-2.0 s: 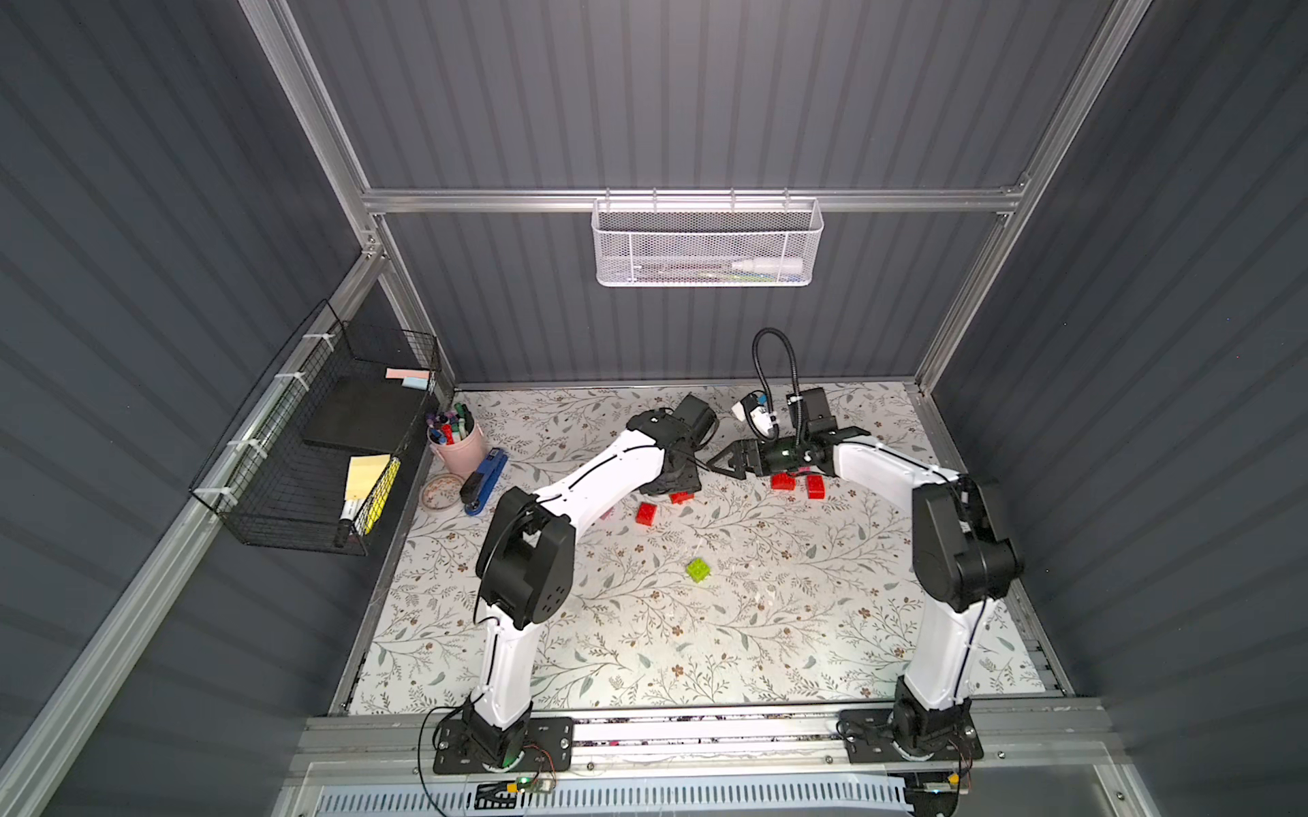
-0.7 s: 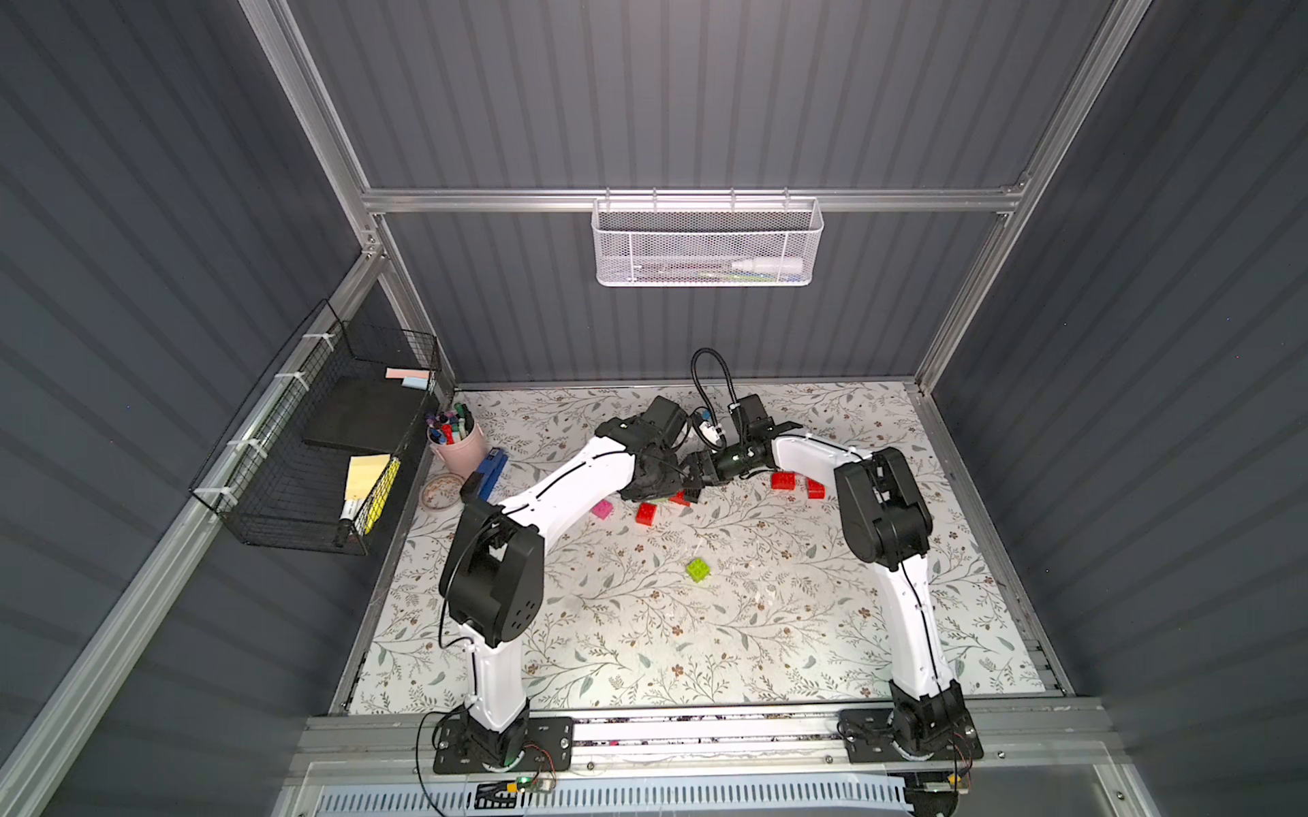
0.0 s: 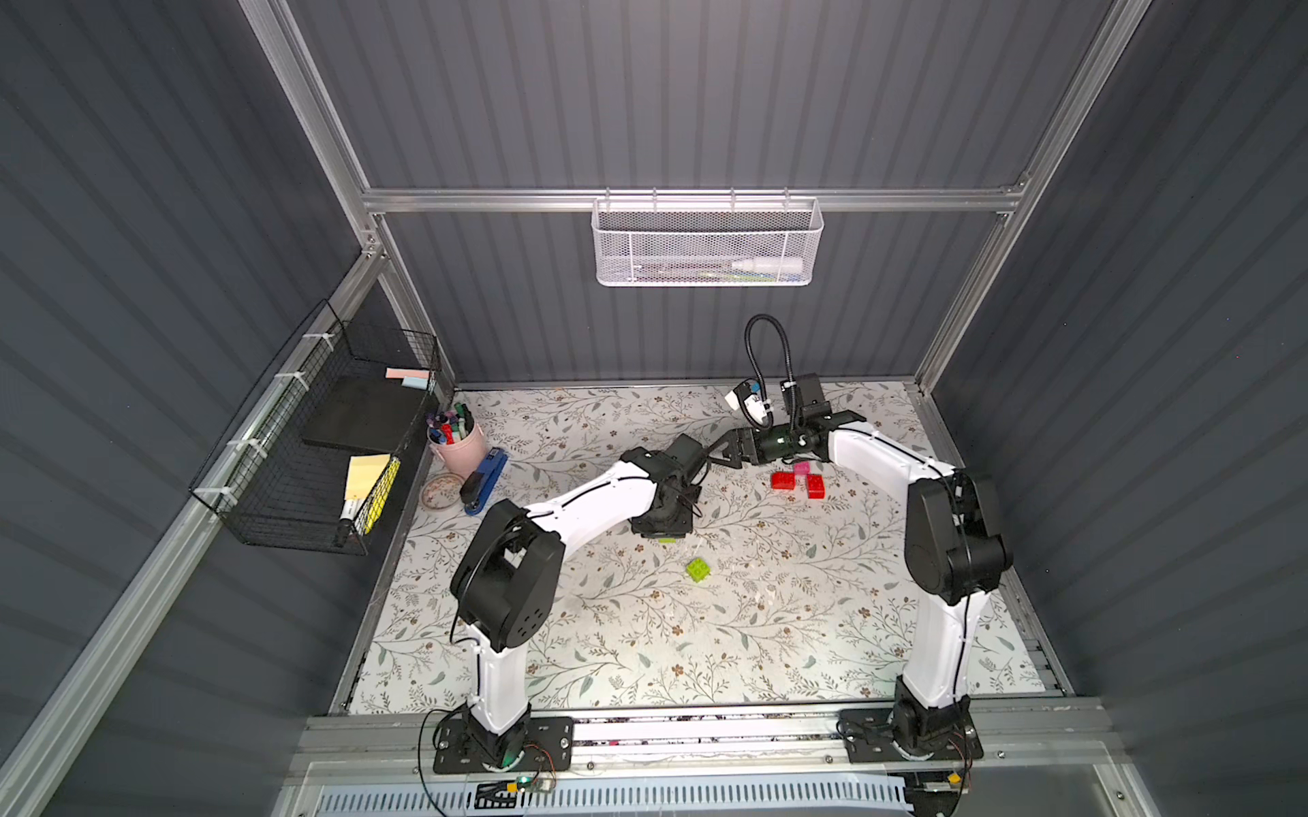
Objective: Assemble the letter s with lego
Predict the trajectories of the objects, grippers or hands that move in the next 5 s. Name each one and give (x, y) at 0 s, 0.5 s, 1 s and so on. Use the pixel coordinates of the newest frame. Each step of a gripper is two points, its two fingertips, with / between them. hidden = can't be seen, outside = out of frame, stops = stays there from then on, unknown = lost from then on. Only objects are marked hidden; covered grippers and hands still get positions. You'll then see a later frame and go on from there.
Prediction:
lime green lego brick: (666, 535) (662, 545) (662, 547) (662, 549) (662, 549) (662, 549) (662, 549) (666, 533) (674, 490) stops
robot's left gripper: (659, 531)/(675, 531) (655, 541)/(672, 542) (654, 538)/(672, 539) (657, 543)/(674, 544) (655, 542)/(673, 543) (654, 544)/(673, 544) (654, 546)/(669, 546) (654, 538)/(669, 540) (671, 486)/(686, 488) stops
robot's right gripper: (704, 457)/(722, 454) (723, 480)/(744, 477) (730, 483)/(752, 480) (730, 483)/(753, 481) (731, 482)/(753, 481) (731, 484)/(753, 483) (731, 484)/(753, 483) (731, 484)/(753, 483) (737, 485)/(761, 484) stops

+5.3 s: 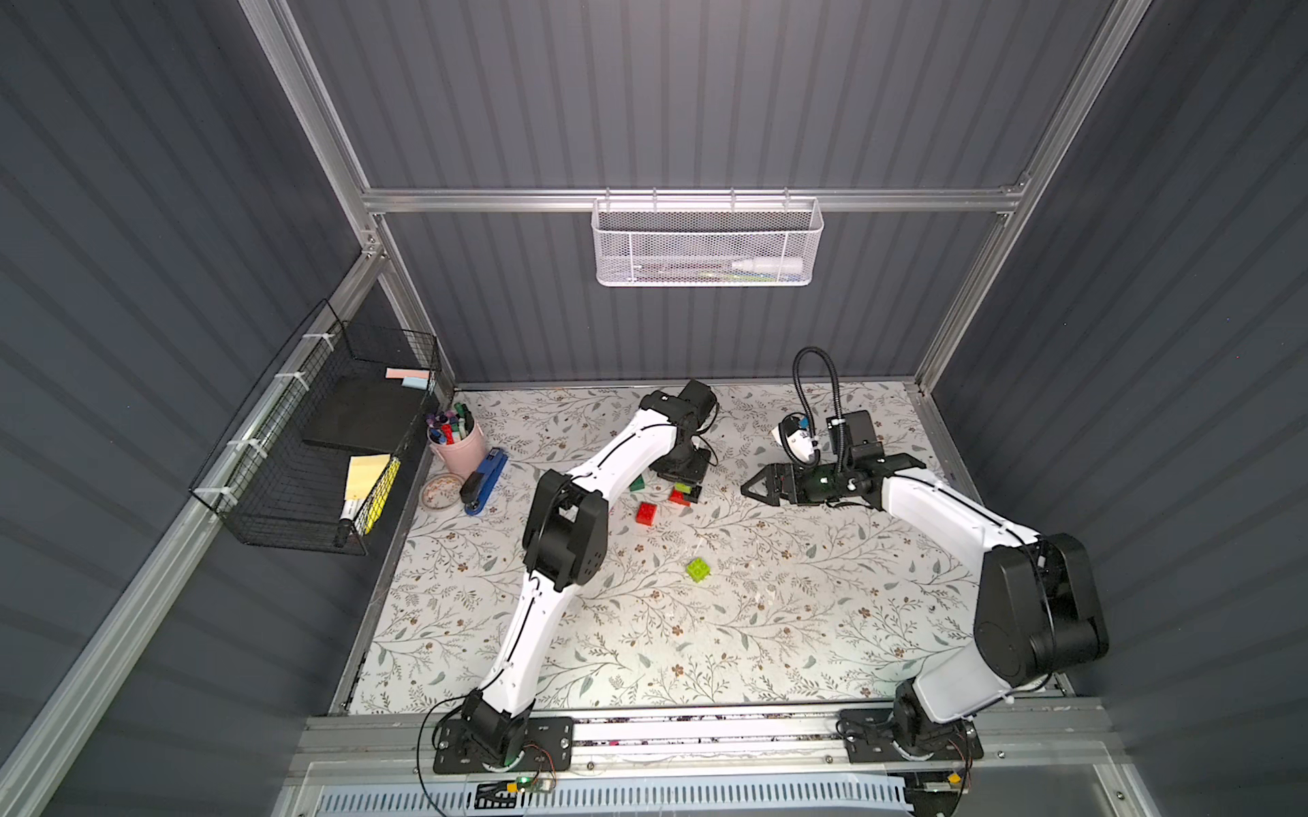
robot's left gripper: (679, 481)/(694, 484) (680, 482)/(694, 486) (677, 481)/(691, 485) (676, 483)/(690, 486) (677, 485)/(695, 488) (674, 484)/(699, 487) (642, 482)/(687, 486) (593, 515)/(641, 514) (577, 536)/(624, 530) (571, 542)/(618, 536) (566, 552)/(614, 545)
robot's right gripper: (743, 491)/(770, 491) (743, 491)/(770, 491) (743, 491)/(770, 492) (743, 493)/(769, 496) (742, 494)/(769, 497) (745, 493)/(771, 495) (736, 503)/(763, 495) (701, 561)/(728, 544) (684, 579)/(706, 562) (691, 570)/(701, 560) (680, 549)/(685, 537)

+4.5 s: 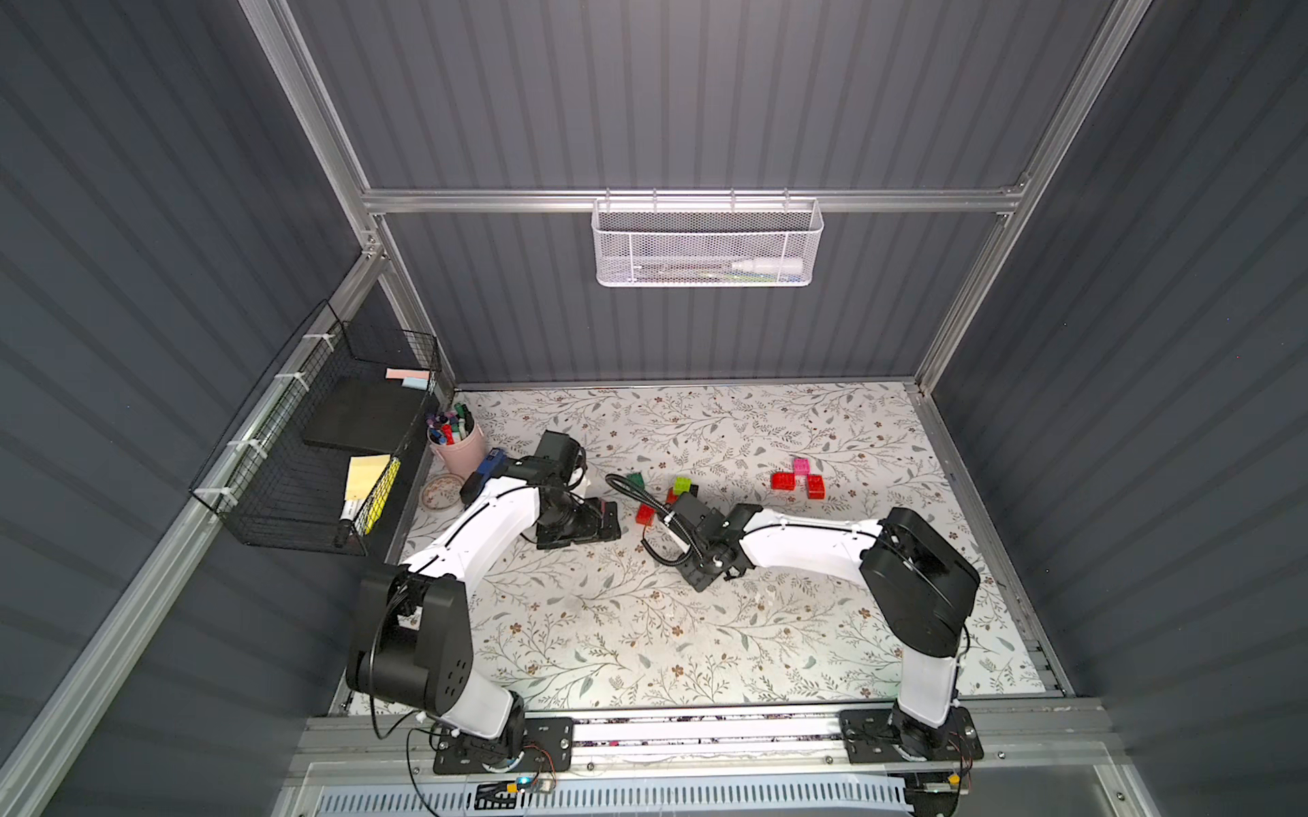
red lego brick: (646, 513) (646, 513) (646, 513) hidden (646, 513) (646, 514) (641, 518) (661, 529) (696, 542) stops
robot's left gripper: (571, 542)/(618, 536) (566, 552)/(614, 545) (573, 553)/(619, 549) (605, 529)/(647, 532) (629, 513)/(659, 522) (640, 509)/(661, 517) (639, 512)/(652, 518) (660, 521)/(669, 531) (698, 538)/(699, 552) stops
robot's right gripper: (691, 570)/(701, 560) (680, 549)/(685, 537) (680, 554)/(684, 535) (697, 515)/(709, 483) (732, 518)/(752, 487) (738, 516)/(760, 485) (740, 516)/(762, 485) (748, 517)/(773, 488) (752, 540)/(779, 521) (756, 549)/(783, 538) (755, 550)/(782, 539)

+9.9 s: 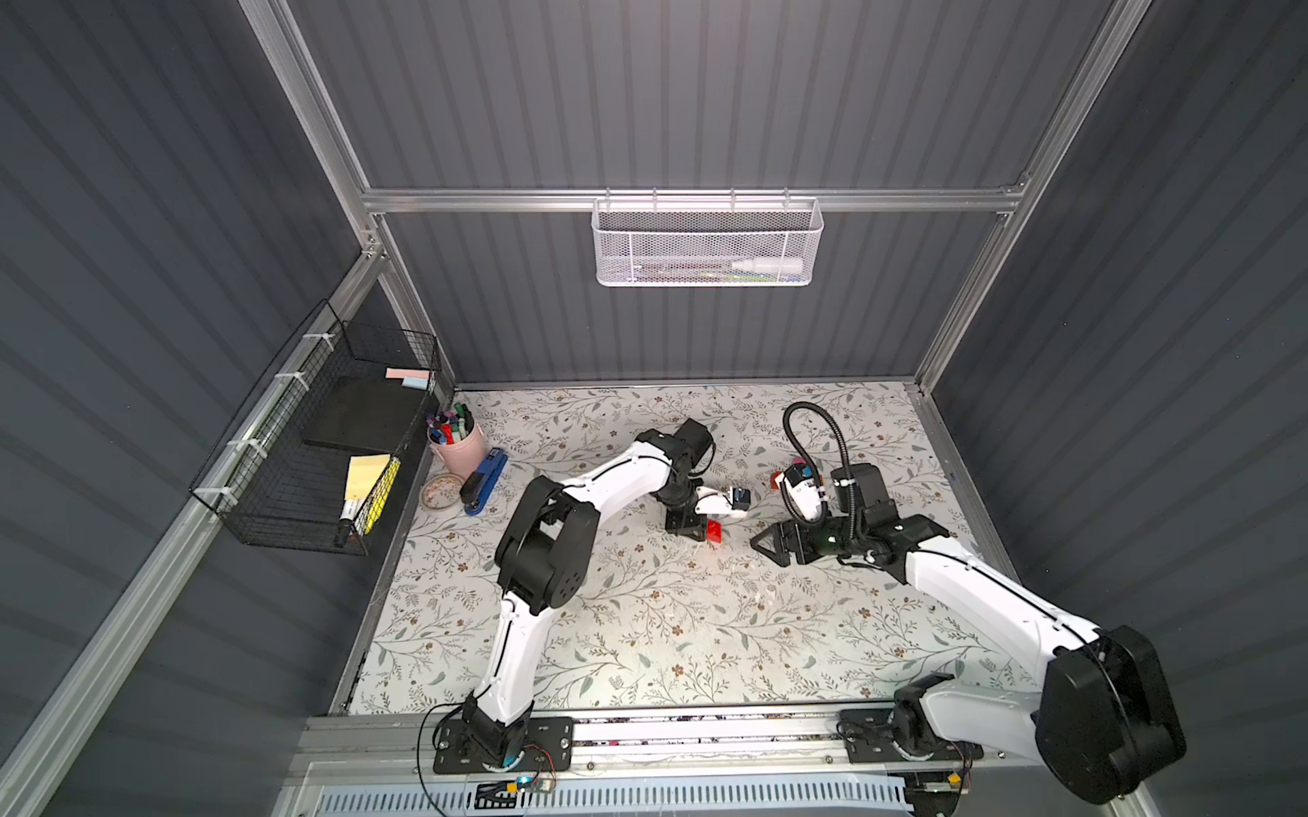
lime green lego brick: (695, 529) (682, 498) (672, 474) (674, 468) (673, 470) (671, 473) stops
red lego brick: (711, 531) (699, 499) (689, 474) (693, 464) (690, 467) (687, 471) stops
robot's left gripper: (701, 524)/(701, 538) (689, 483)/(691, 498) (683, 474)/(685, 487) (684, 463)/(685, 476) (681, 465)/(682, 477) (681, 471)/(681, 483) (679, 473)/(679, 485) stops
robot's right gripper: (753, 542)/(780, 532) (749, 512)/(772, 518) (725, 498)/(738, 517) (692, 479)/(699, 500) (684, 481)/(690, 497) stops

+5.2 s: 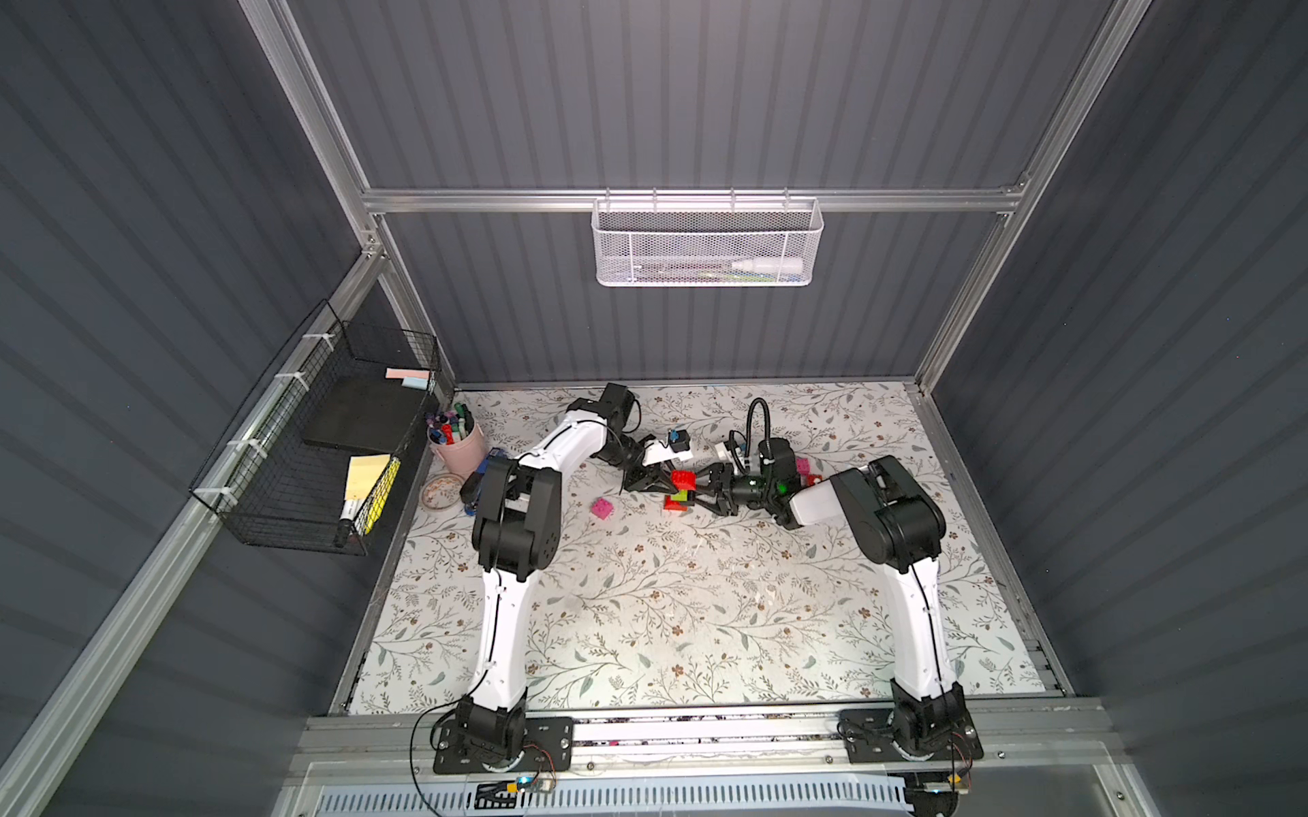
robot's left gripper: (675, 480)/(675, 492) (677, 481)/(676, 493) (676, 480)/(676, 494) (673, 487)/(672, 503) (672, 488)/(672, 504) (673, 487)/(672, 506) (673, 487)/(672, 509) (672, 474)/(671, 513) (657, 472)/(664, 513) (651, 481)/(660, 521) (649, 483)/(659, 523)
robot's right gripper: (683, 487)/(689, 499) (683, 487)/(689, 499) (683, 488)/(689, 500) (684, 491)/(690, 502) (684, 491)/(691, 503) (686, 490)/(692, 504) (694, 491)/(699, 506) (713, 501)/(723, 504) (685, 511)/(702, 490) (675, 521)/(691, 499) (678, 521)/(692, 504)

